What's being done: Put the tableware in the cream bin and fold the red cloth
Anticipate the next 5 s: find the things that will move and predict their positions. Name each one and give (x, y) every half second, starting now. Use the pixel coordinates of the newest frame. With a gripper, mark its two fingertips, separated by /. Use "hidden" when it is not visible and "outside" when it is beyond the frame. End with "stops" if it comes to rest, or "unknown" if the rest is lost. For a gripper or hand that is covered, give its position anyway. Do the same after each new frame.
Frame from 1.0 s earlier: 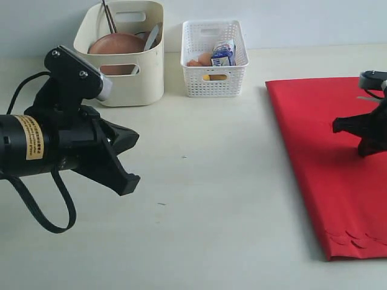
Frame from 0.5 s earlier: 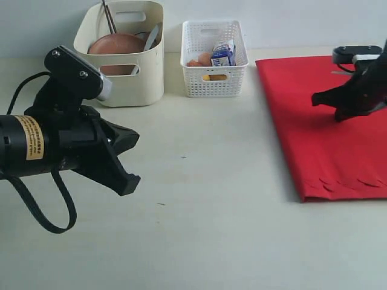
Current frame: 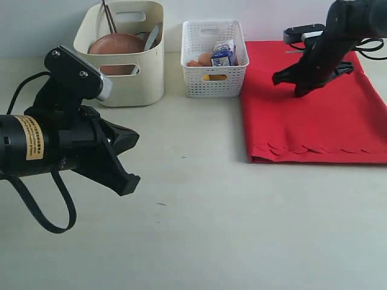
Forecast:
robot's left gripper: (186, 118)/(186, 119) (186, 118)/(186, 119) (186, 118)/(186, 119) (186, 118)/(186, 119) (186, 118)/(186, 119) (186, 118)/(186, 119) (186, 118)/(186, 119) (184, 114)/(184, 115) (121, 21)/(121, 21) outside outside
robot's right gripper: (299, 94)/(299, 94) (329, 39)/(329, 39) outside outside outside outside outside stops

